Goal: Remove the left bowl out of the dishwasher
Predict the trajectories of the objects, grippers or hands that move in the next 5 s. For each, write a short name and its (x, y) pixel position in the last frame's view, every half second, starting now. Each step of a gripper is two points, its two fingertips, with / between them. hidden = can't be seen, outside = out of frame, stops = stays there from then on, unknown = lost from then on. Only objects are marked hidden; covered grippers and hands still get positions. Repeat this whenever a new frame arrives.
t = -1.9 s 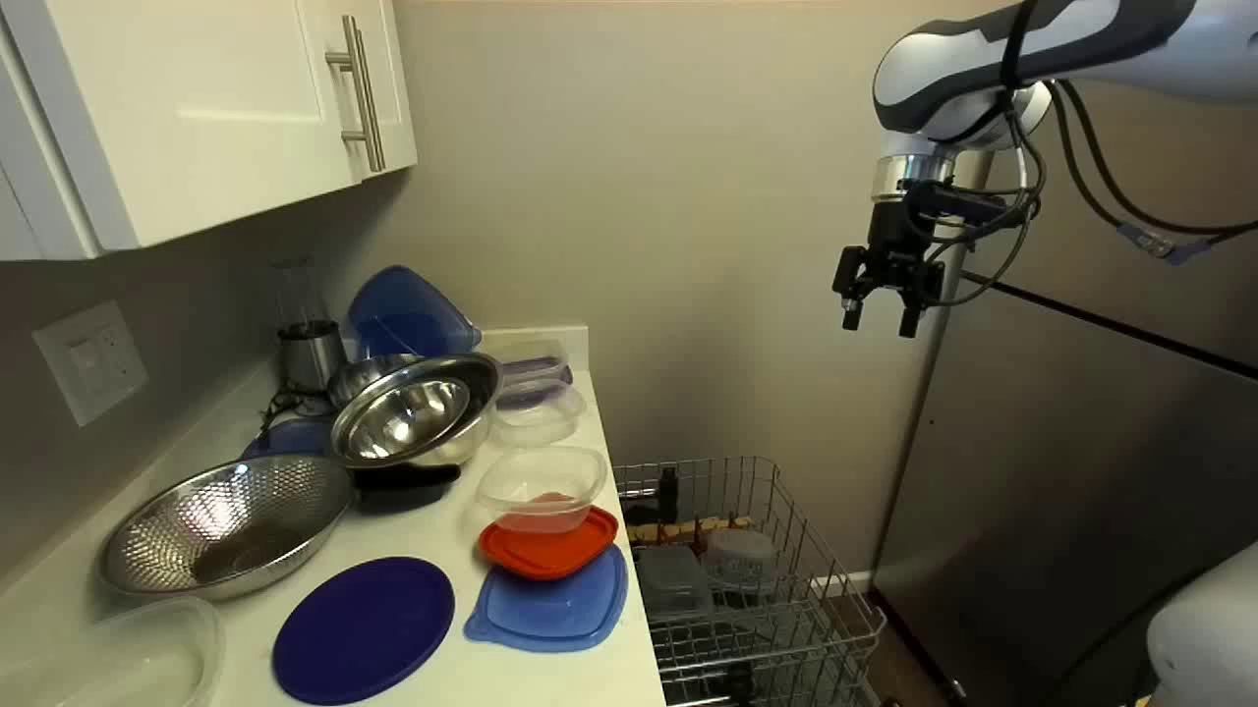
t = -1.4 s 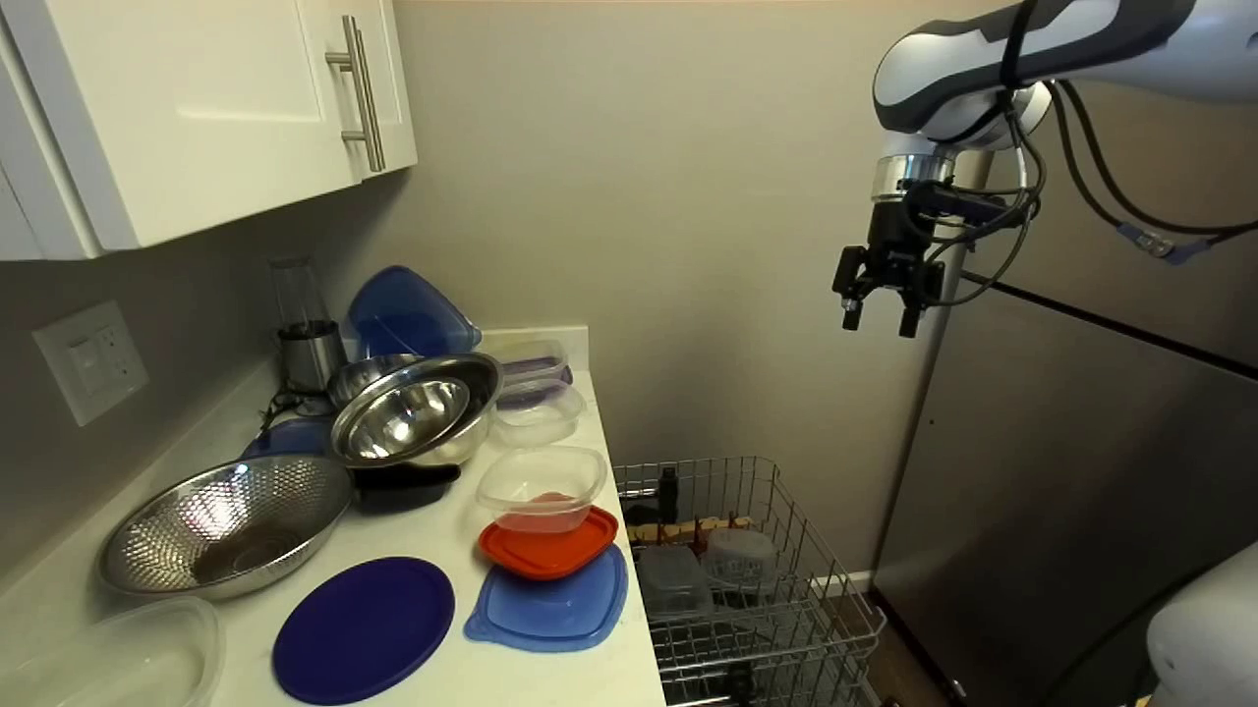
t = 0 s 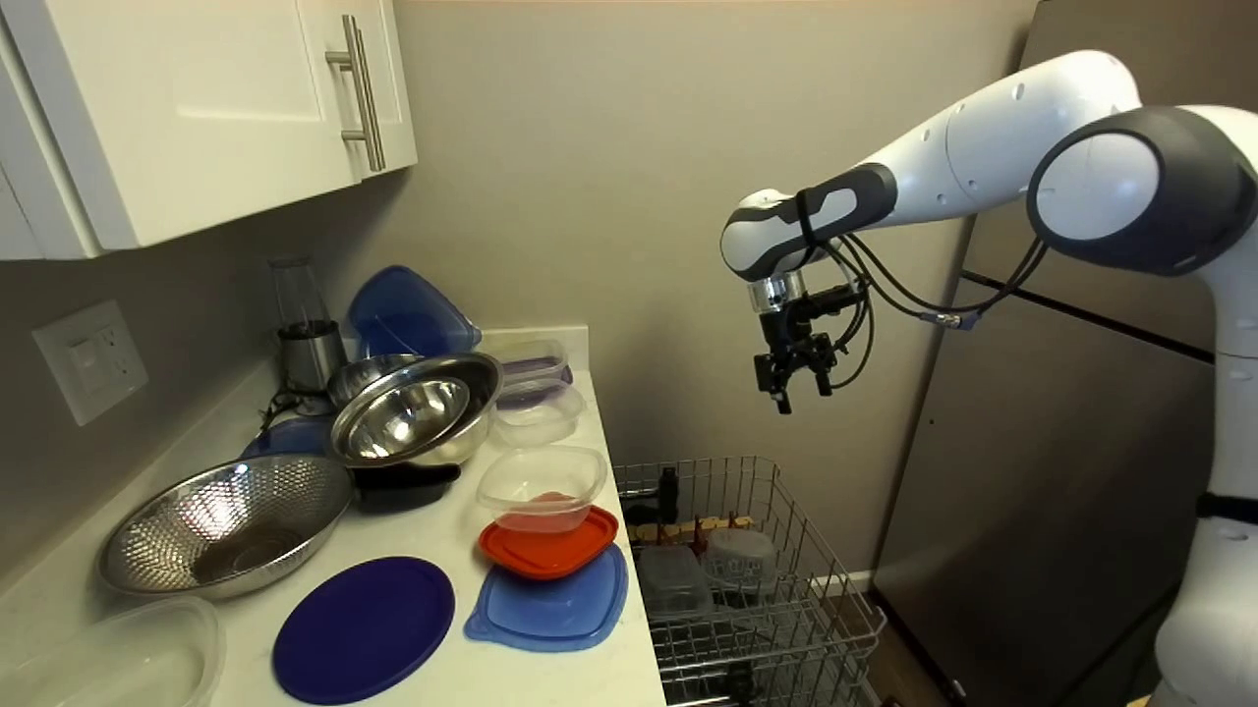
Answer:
gripper: (827, 395)/(789, 412) (820, 414)/(788, 434) (820, 419)/(789, 439) (810, 425)/(781, 447) (790, 469)/(767, 502) (758, 505)/(745, 548) (738, 523)/(732, 570) stops

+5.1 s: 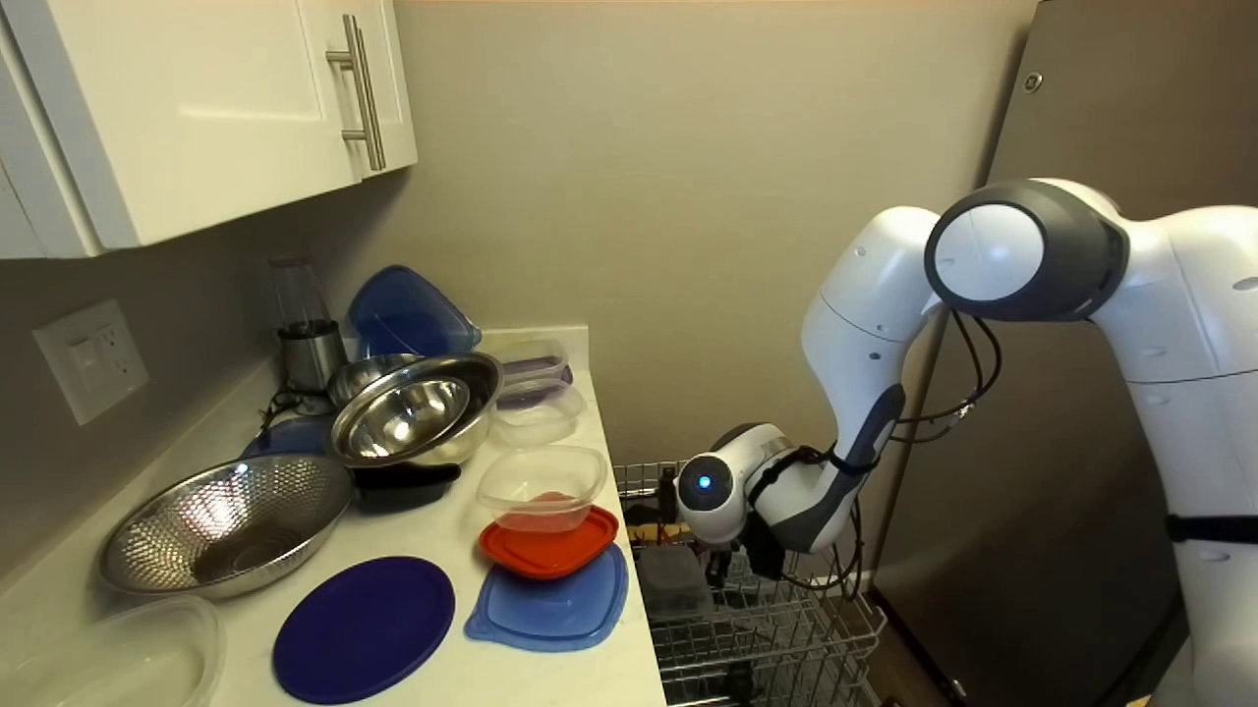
gripper: (733, 523)/(722, 571) (711, 535)/(703, 584) (692, 545)/(691, 595) (689, 563)/(692, 613) (683, 573)/(686, 624) (690, 572)/(692, 622) (696, 562)/(696, 610) (692, 560)/(691, 607) (681, 565)/(680, 613) (673, 575)/(672, 624) (670, 580)/(670, 630)

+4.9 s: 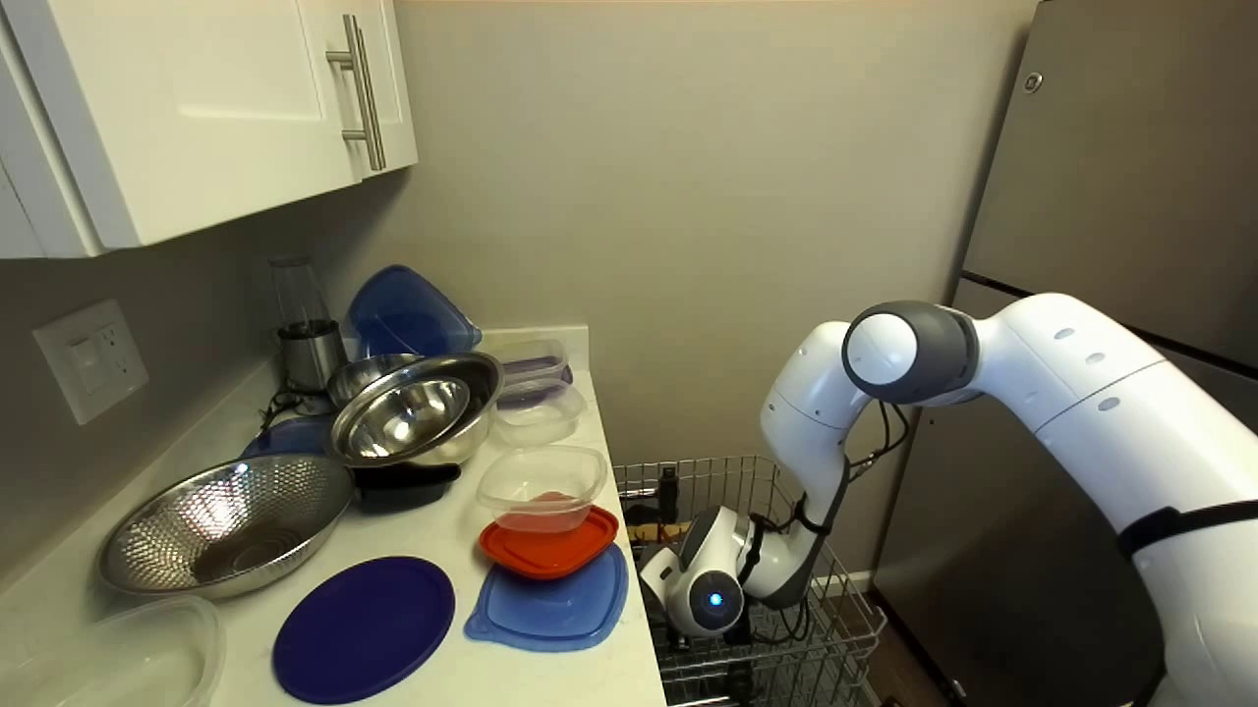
gripper: (670, 580)/(670, 630) (674, 576)/(676, 625) (677, 570)/(679, 618) (678, 560)/(680, 608) (674, 545)/(678, 592) (678, 524)/(683, 570) (697, 509)/(701, 553) (722, 502)/(724, 545) (716, 513)/(717, 558) (693, 538)/(695, 587) (695, 554)/(699, 604)

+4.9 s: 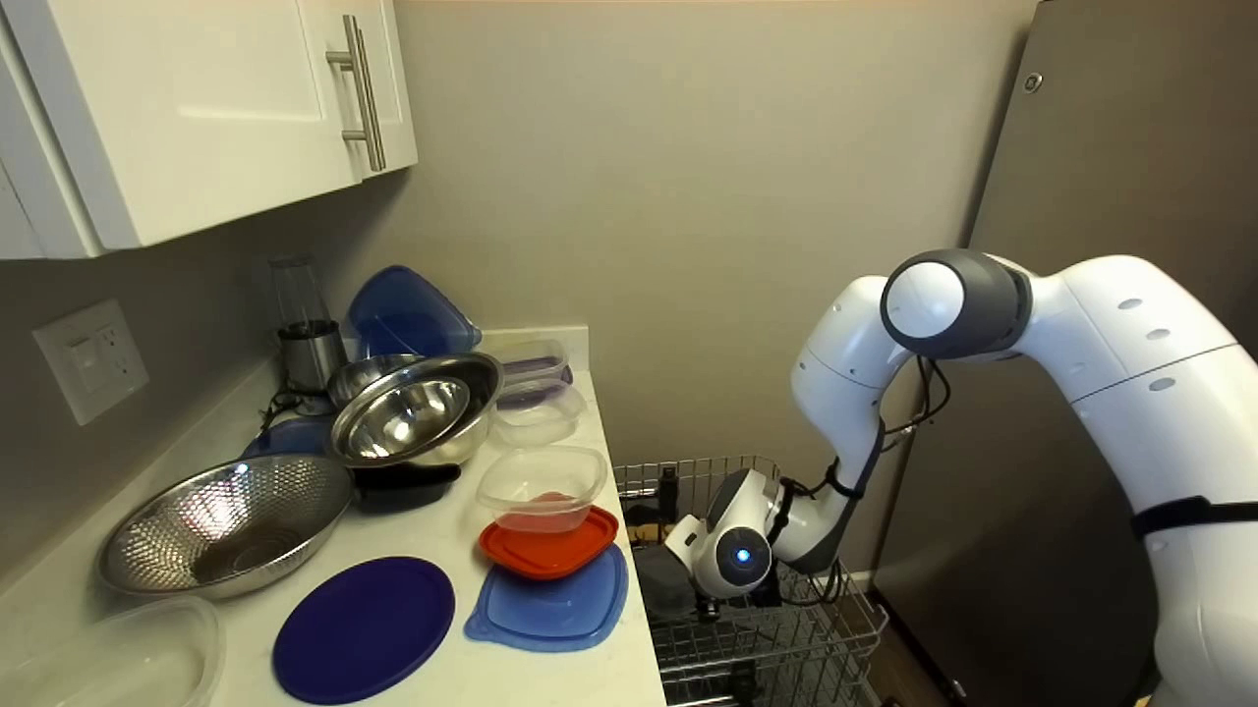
gripper: (694, 552)/(698, 601) (694, 570)/(698, 619) (687, 567)/(691, 616) (685, 558)/(692, 604) (680, 548)/(688, 593) (672, 531)/(679, 575) (668, 517)/(675, 560) (667, 511)/(672, 541) (663, 503)/(665, 513) (657, 491)/(658, 493) (658, 478)/(658, 480)

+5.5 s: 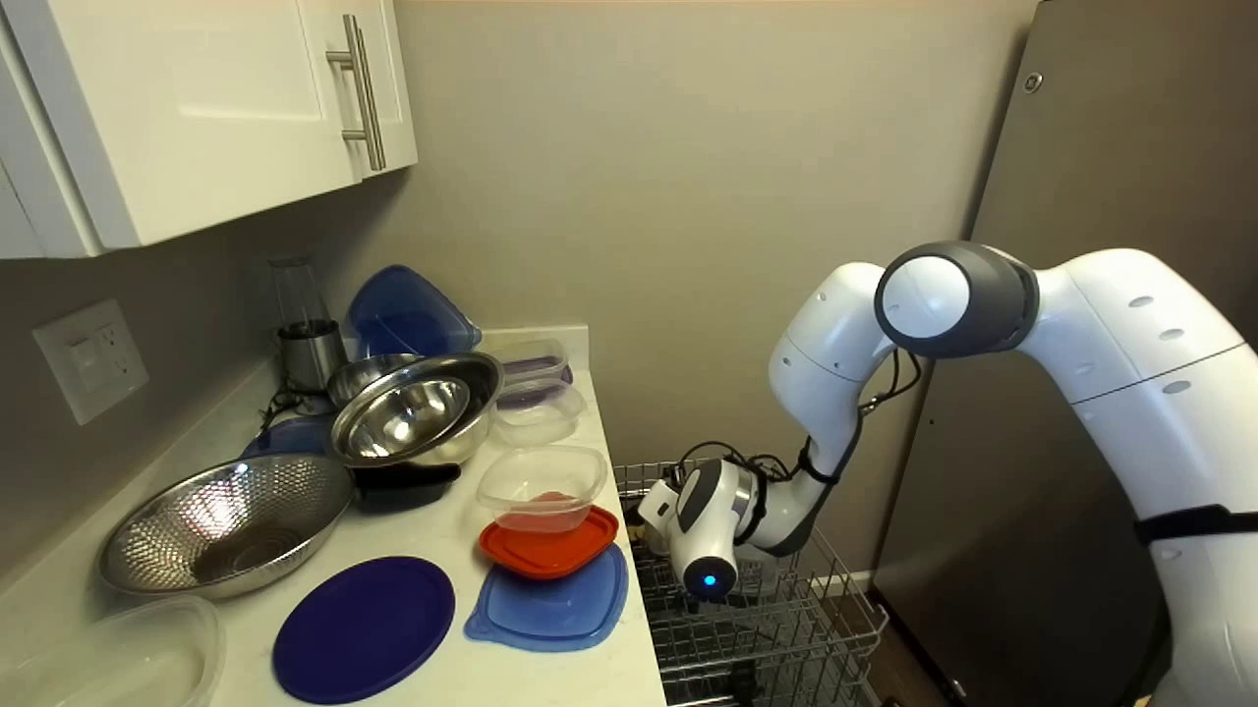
clear square plastic bowl: (672, 558) (679, 536) (685, 514) (707, 491) (737, 492) (755, 493) (759, 505) (752, 510) (742, 508) (731, 507) (699, 486)
gripper: (675, 477)/(675, 480) (681, 471)/(681, 474) (685, 461)/(685, 464) (701, 431)/(701, 434) (739, 427)/(739, 430) (770, 434)/(769, 436) (781, 460)/(780, 462) (785, 463)/(784, 465) (785, 463)/(784, 465) (770, 462)/(770, 464) (712, 452)/(711, 453)

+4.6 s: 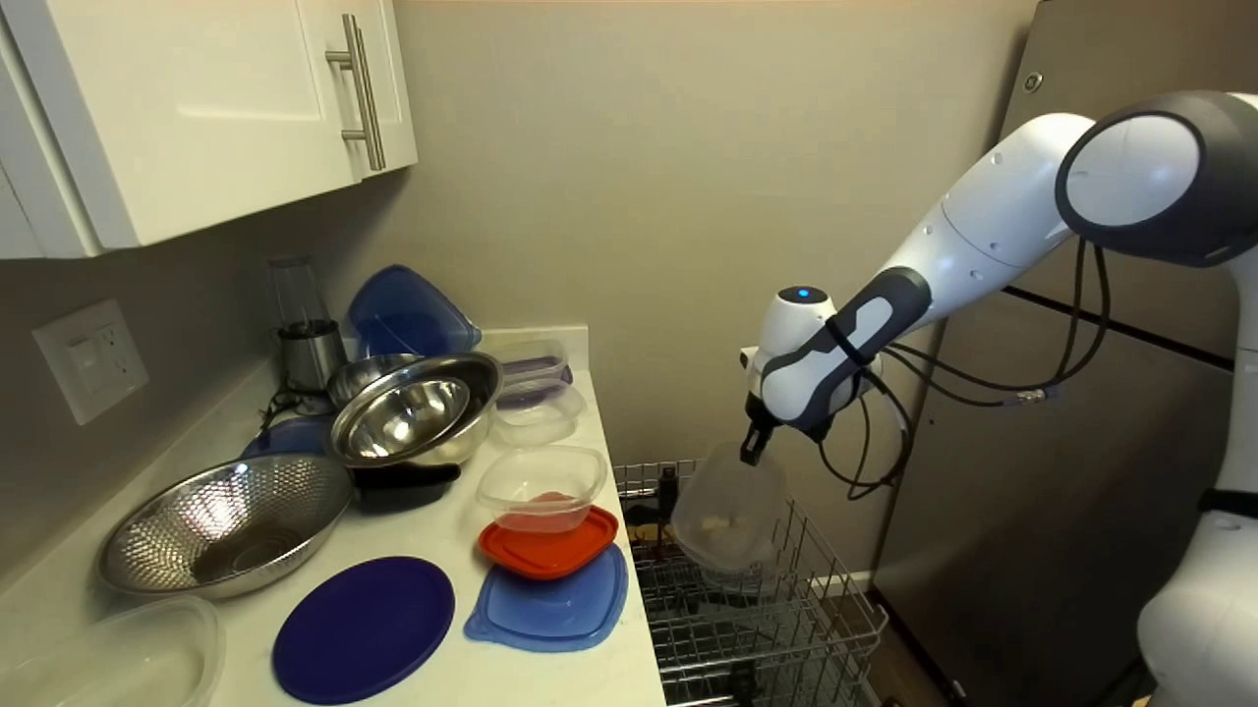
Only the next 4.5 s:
clear square plastic bowl: (729, 507) (696, 480) (721, 442) (681, 423) (633, 436) (605, 433) (585, 443) (566, 457) (559, 449) (546, 436)
gripper: (753, 463)/(752, 465) (721, 448)/(720, 449) (740, 416)/(740, 417) (704, 406)/(704, 406) (651, 425)/(650, 424) (618, 423)/(618, 422) (588, 437)/(588, 436) (570, 445)/(570, 445) (571, 429)/(571, 428) (565, 411)/(565, 412)

